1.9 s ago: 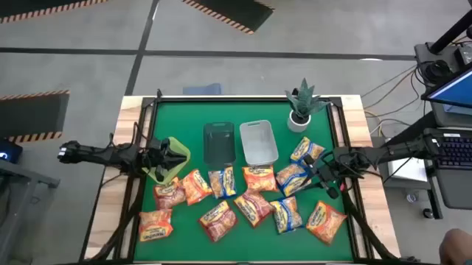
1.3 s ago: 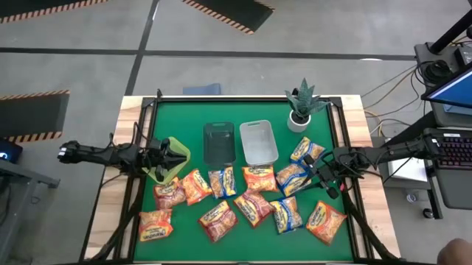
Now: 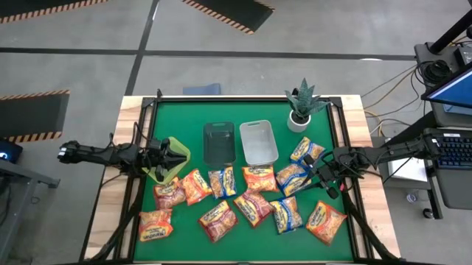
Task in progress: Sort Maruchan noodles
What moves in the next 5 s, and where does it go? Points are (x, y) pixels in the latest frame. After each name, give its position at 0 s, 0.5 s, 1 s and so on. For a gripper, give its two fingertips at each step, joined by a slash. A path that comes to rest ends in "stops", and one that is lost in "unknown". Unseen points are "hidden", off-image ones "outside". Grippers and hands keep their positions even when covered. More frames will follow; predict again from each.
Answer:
robot's left gripper: (187, 158)/(186, 159) (187, 158)/(186, 159) (187, 158)/(186, 159) (187, 158)/(186, 159) (187, 158)/(186, 159) (179, 140)/(179, 141) (178, 141)/(177, 142) (196, 141)/(196, 142) (223, 153)/(223, 154) (244, 167)/(244, 170) (241, 172)/(241, 174)
robot's right gripper: (301, 191)/(299, 189) (301, 191)/(299, 189) (301, 191)/(299, 189) (301, 191)/(299, 189) (300, 187)/(298, 185) (293, 170)/(292, 168) (289, 163)/(288, 161) (283, 158)/(283, 156) (275, 159)/(275, 156) (265, 162)/(265, 159) (251, 166)/(251, 164)

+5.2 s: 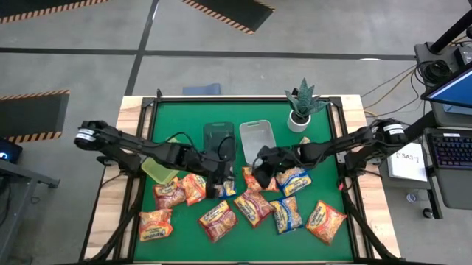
robot's left gripper: (235, 178)/(234, 180) (235, 182)/(235, 184) (235, 183)/(235, 185) (240, 198)/(240, 200) (253, 190)/(253, 191) (252, 189)/(252, 190) (254, 190)/(254, 192) (248, 190)/(248, 192) stops
robot's right gripper: (251, 175)/(252, 173) (263, 198)/(264, 196) (265, 199)/(266, 197) (275, 191)/(276, 188) (281, 180)/(281, 180) (284, 179)/(287, 176) (279, 182)/(286, 176) (275, 181)/(282, 174) (271, 178)/(278, 172) (264, 185)/(271, 179) (261, 182)/(269, 176)

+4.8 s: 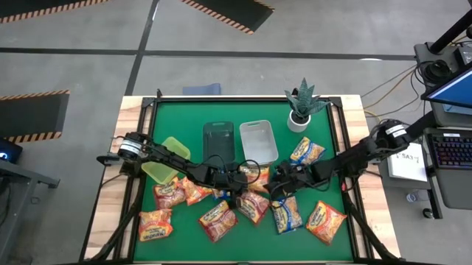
orange noodle packet: (254, 179) (254, 178) (253, 178) (253, 179) (253, 179) (250, 175) (251, 154) (251, 130) (249, 130) (246, 127) hidden
robot's left gripper: (245, 188)/(246, 190) (246, 188)/(246, 190) (247, 188)/(247, 190) (248, 189)/(248, 190) (249, 189)/(249, 191) (240, 184)/(240, 186) (235, 170)/(234, 172) (221, 151)/(221, 153) (213, 136)/(213, 138) (209, 133)/(210, 135) (209, 133)/(210, 135)
robot's right gripper: (263, 185)/(271, 179) (257, 180)/(265, 174) (253, 181)/(259, 176) (255, 179)/(256, 177) (255, 177)/(255, 177) (255, 173)/(255, 173) (260, 151)/(260, 151) (258, 130)/(258, 129) (255, 130)/(255, 130) (249, 121)/(249, 121) (259, 127)/(259, 127)

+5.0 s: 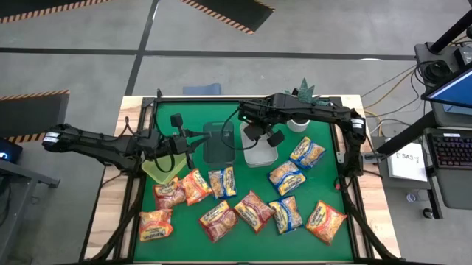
robot's left gripper: (209, 133)/(210, 135) (209, 133)/(210, 135) (209, 133)/(210, 136) (209, 134)/(210, 136) (209, 133)/(210, 136) (209, 133)/(210, 136) (209, 133)/(210, 136) (209, 133)/(210, 136) (209, 134)/(210, 136) (210, 135)/(210, 137) (214, 154)/(214, 156)
robot's right gripper: (259, 127)/(259, 127) (256, 130)/(256, 130) (255, 131)/(255, 131) (255, 131)/(254, 131) (254, 131)/(254, 130) (254, 131)/(254, 130) (255, 131)/(253, 128) (254, 127)/(252, 121) (259, 139)/(259, 132) (252, 169)/(251, 164) (265, 164)/(265, 162)

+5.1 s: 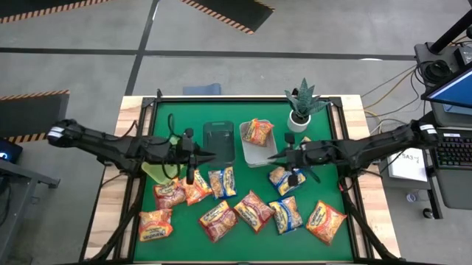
blue noodle packet: (223, 183) (223, 183) (223, 183) (223, 183) (223, 183) (223, 183) (223, 184) (225, 185) (228, 178) (226, 160) (222, 142)
robot's left gripper: (216, 154)/(216, 156) (217, 175)/(217, 177) (226, 188)/(227, 191) (228, 186)/(229, 196) (227, 185)/(228, 195) (226, 188)/(227, 199) (225, 192)/(225, 196) (227, 194)/(227, 194) (227, 179)/(227, 179) (223, 151)/(223, 151) (220, 138)/(220, 138)
robot's right gripper: (268, 161)/(268, 158) (275, 157)/(275, 154) stops

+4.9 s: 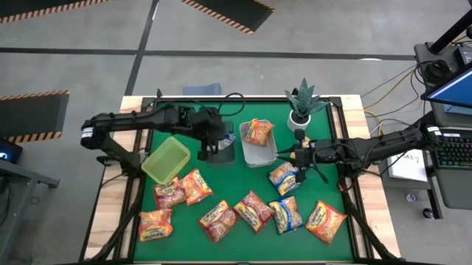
blue noodle packet: (223, 142) (221, 142) (219, 143) (220, 151) (220, 153) stops
robot's left gripper: (220, 139)/(220, 139) (217, 138)/(217, 138) (218, 139)/(218, 139) (220, 147)/(220, 147) (221, 150)/(221, 150) (222, 152)/(221, 155) (221, 155)/(220, 158) (226, 166)/(226, 169) (214, 187)/(214, 190) (199, 195)/(199, 201) (195, 192)/(197, 201)

